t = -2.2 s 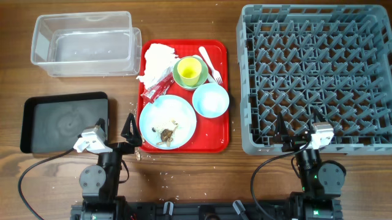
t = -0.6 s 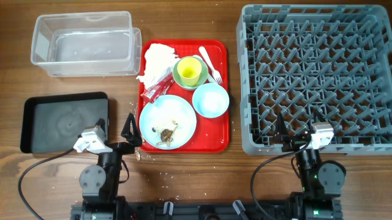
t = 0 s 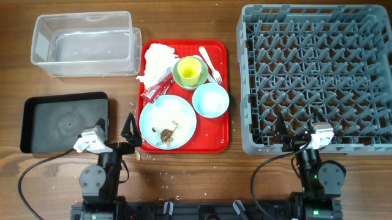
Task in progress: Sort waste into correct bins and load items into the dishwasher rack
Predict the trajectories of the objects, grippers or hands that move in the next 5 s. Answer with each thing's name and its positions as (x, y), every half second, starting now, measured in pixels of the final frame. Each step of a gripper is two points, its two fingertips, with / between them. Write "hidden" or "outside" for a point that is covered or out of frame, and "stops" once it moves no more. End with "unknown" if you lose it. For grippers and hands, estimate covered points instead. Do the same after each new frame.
large white napkin: (158, 63) (158, 63) (158, 63) (158, 63) (158, 63) (158, 63) (158, 63) (158, 62) (158, 62) (158, 56) (139, 38)
red wrapper: (158, 87) (158, 87) (158, 87) (158, 87) (158, 87) (158, 87) (158, 87) (159, 88) (161, 89) (164, 88) (168, 86)
robot's left gripper: (103, 119)/(131, 115) (105, 116)/(131, 113) (128, 111)/(151, 121) (142, 99)/(165, 95) (171, 114)/(200, 114) (133, 74)/(159, 61) (141, 58)/(165, 55) (150, 68)/(170, 69) (154, 71)/(167, 72) (157, 63)/(157, 63) (147, 44)/(147, 44)

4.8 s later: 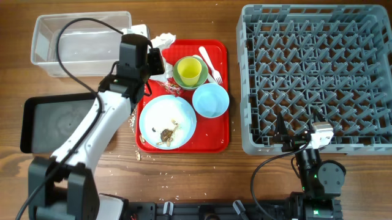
large white napkin: (156, 50) (112, 20) (103, 46) stops
crumpled white tissue: (157, 70) (157, 70) (157, 70) hidden (157, 70) (157, 70) (157, 70) (159, 71) (133, 60) (107, 48) hidden
robot's left gripper: (152, 52)/(152, 52) (109, 26)/(109, 26) (84, 42)/(107, 26) (155, 60)/(182, 55) (133, 52)/(161, 45) (149, 55)/(166, 53) (153, 64)/(168, 62) (160, 69)/(160, 69) (134, 33)/(134, 33) (86, 39)/(111, 22) (140, 74)/(156, 59)

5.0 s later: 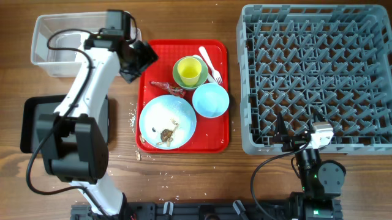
red wrapper: (168, 88) (168, 88) (169, 88) (155, 74) (118, 40) (98, 48) (92, 56) stops
robot's left gripper: (140, 74)/(156, 59) (151, 90)/(161, 73) (158, 89)/(165, 76) (158, 79)/(158, 79) (109, 35)/(109, 35) (69, 50)/(77, 22) (60, 87)/(69, 53) (69, 137)/(81, 102) stops
robot's right gripper: (280, 113)/(313, 110) (280, 113)/(313, 110) (280, 113)/(313, 110) (280, 113)/(313, 110) (280, 113)/(313, 110) (280, 113)/(313, 110) (280, 113)/(313, 110) (280, 113)/(313, 110) (286, 120)/(288, 108) (254, 72)/(268, 73) (187, 97)/(209, 94)

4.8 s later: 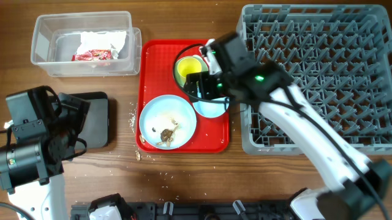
light blue bowl: (211, 100) (211, 100) (210, 100) (218, 94) (259, 77) (295, 74) (288, 82) (296, 81) (303, 98) (307, 104) (306, 106)
robot's right gripper: (185, 89)/(215, 83) (186, 99)/(203, 98) (188, 98)/(199, 98) (194, 100)/(194, 100) (267, 52)/(268, 52) (293, 71)/(293, 71) (293, 74)/(293, 74) (301, 73)/(301, 74) (322, 76)/(327, 87) (324, 86)/(326, 89) (314, 99)/(314, 99)

